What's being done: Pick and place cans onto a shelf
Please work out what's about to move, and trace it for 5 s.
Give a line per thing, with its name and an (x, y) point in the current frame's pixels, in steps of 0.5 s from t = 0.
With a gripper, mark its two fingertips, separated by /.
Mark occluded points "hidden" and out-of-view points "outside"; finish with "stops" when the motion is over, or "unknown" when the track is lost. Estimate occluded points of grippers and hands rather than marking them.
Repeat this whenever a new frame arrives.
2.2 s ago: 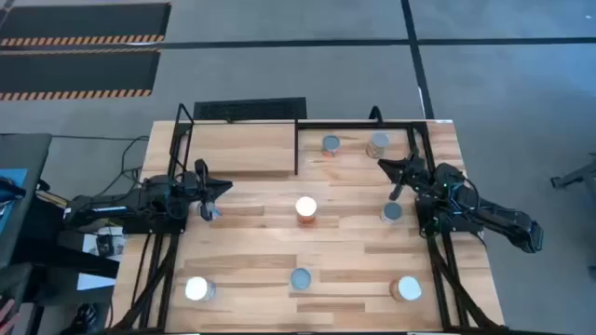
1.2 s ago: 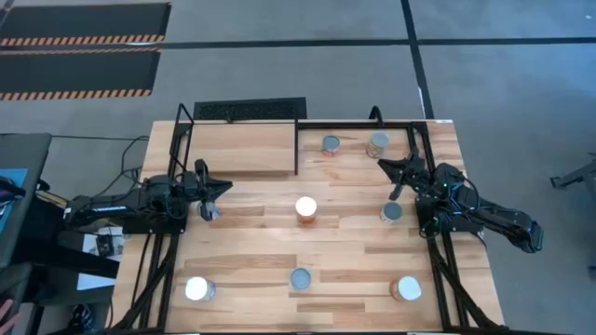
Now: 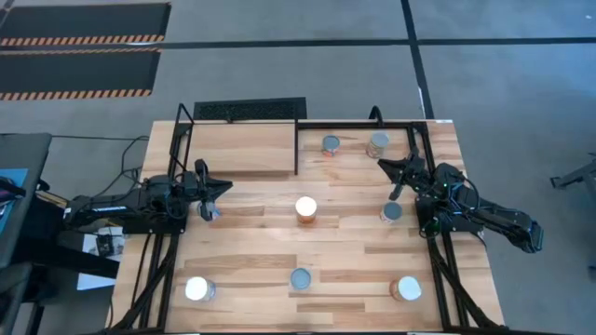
robot's right gripper: (378, 162)/(380, 159) (378, 162)/(380, 159) (378, 161)/(380, 159) (381, 158)/(382, 155) (370, 165)/(370, 165) (346, 162)/(346, 162) (329, 151)/(329, 150) (325, 152)/(325, 150) (324, 151)/(327, 144) (323, 147)/(325, 142) (324, 149)/(327, 139)

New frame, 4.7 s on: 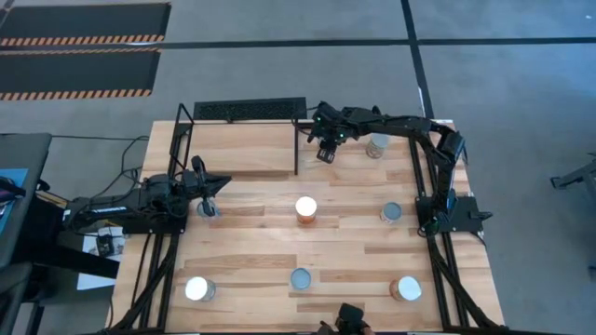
small orange can: (331, 146) (331, 146) (330, 146) (319, 125) (297, 115) (274, 132) (273, 149) (274, 153) stops
robot's right gripper: (322, 147)/(326, 139) (325, 149)/(327, 139) (326, 152)/(327, 145) (332, 140)/(333, 140) (293, 111)/(293, 111) (274, 138)/(274, 138) (272, 159)/(272, 158) (273, 160)/(274, 158) (268, 161)/(269, 153) (282, 163)/(281, 162) (283, 185)/(283, 185)

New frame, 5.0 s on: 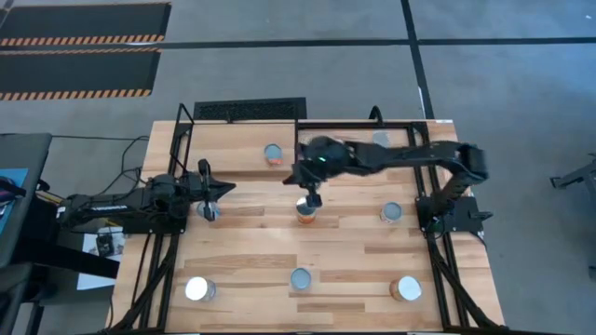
tall orange can: (305, 210) (305, 210) (305, 210) (305, 210) (305, 210) (305, 210) (299, 206) (267, 160) (254, 137) (247, 124) (245, 122)
robot's left gripper: (236, 185)/(236, 185) (240, 187)/(240, 187) (245, 187)/(245, 187) (266, 196)/(266, 196) (294, 218)/(294, 220) (303, 208)/(302, 217) (301, 212)/(301, 213) (268, 164)/(268, 165) (246, 117)/(246, 117) (253, 119)/(253, 119) (253, 120)/(253, 120)
robot's right gripper: (283, 185)/(283, 185) (313, 198)/(313, 197) (329, 192)/(329, 192) (334, 185)/(334, 185) (334, 180)/(334, 179) (334, 179)/(334, 178) (335, 178)/(335, 178) (334, 183)/(334, 183) (333, 187)/(333, 187) stops

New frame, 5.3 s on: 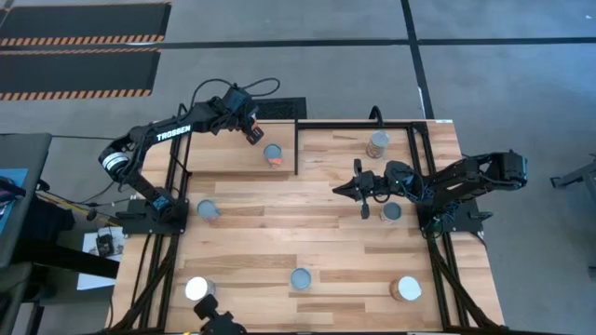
tall grey-labelled can: (377, 145) (377, 145) (377, 145) (377, 145) (377, 145) (377, 145) (377, 145) (377, 145) (375, 147) (354, 167) (318, 195)
robot's left gripper: (253, 120)/(253, 120) (252, 120)/(252, 120) (249, 121)/(252, 124) (248, 114)/(251, 117) (263, 123)/(263, 123) (261, 162)/(261, 162) (257, 179)/(257, 179) (257, 178)/(257, 178) (254, 168)/(254, 168) stops
robot's right gripper: (333, 191)/(333, 191) (333, 191)/(333, 191) (333, 191)/(333, 191) (333, 191)/(333, 191) (342, 182)/(343, 182) (366, 160)/(369, 155) (373, 153)/(381, 142) (377, 149)/(382, 142) (378, 145)/(379, 143) (358, 167)/(358, 167) (318, 199)/(318, 199)

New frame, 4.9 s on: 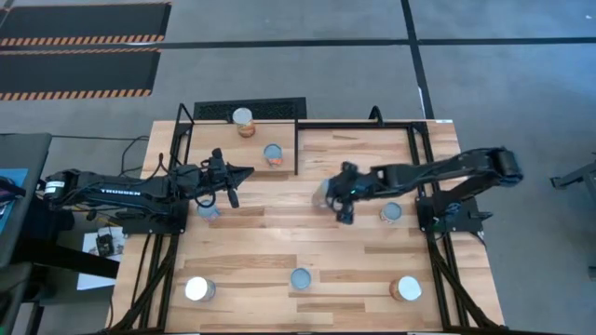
tall grey-labelled can: (324, 194) (291, 201) (281, 203) (279, 203) (278, 203) (280, 202) (279, 194) (256, 161) (233, 133) (221, 125) (224, 125)
robot's left gripper: (254, 169)/(254, 169) (254, 169)/(254, 169) (254, 169)/(254, 169) (257, 180)/(257, 180) (272, 200)/(272, 200) (280, 208)/(279, 215) (284, 203)/(284, 205) (256, 174)/(256, 174) (229, 137)/(229, 137) (224, 125)/(224, 125) (227, 123)/(227, 123)
robot's right gripper: (328, 196)/(328, 196) (285, 205)/(285, 205) (278, 208)/(278, 206) (291, 213)/(290, 207) (317, 207)/(317, 206) (323, 200)/(323, 200) stops

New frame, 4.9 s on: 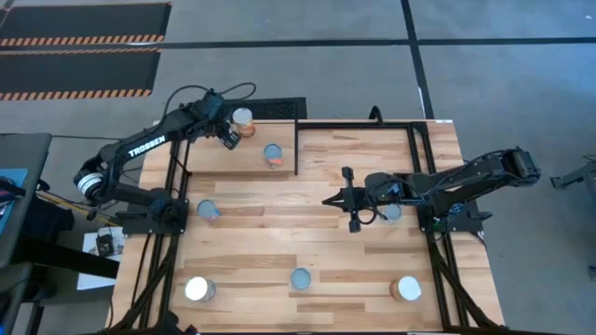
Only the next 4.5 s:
robot's left gripper: (226, 124)/(226, 124) (227, 123)/(227, 123) (233, 121)/(233, 121) (235, 121)/(235, 121) (234, 121)/(235, 122) (229, 119)/(232, 122) (246, 167)/(246, 167) (228, 210)/(228, 210) (213, 207)/(217, 213) (211, 209)/(214, 215)
robot's right gripper: (322, 204)/(322, 203) (322, 204)/(322, 203) (322, 204)/(322, 203) (322, 204)/(322, 203) (322, 204)/(322, 203) (322, 204)/(322, 203) (324, 206)/(324, 206) (330, 217)/(330, 216) stops

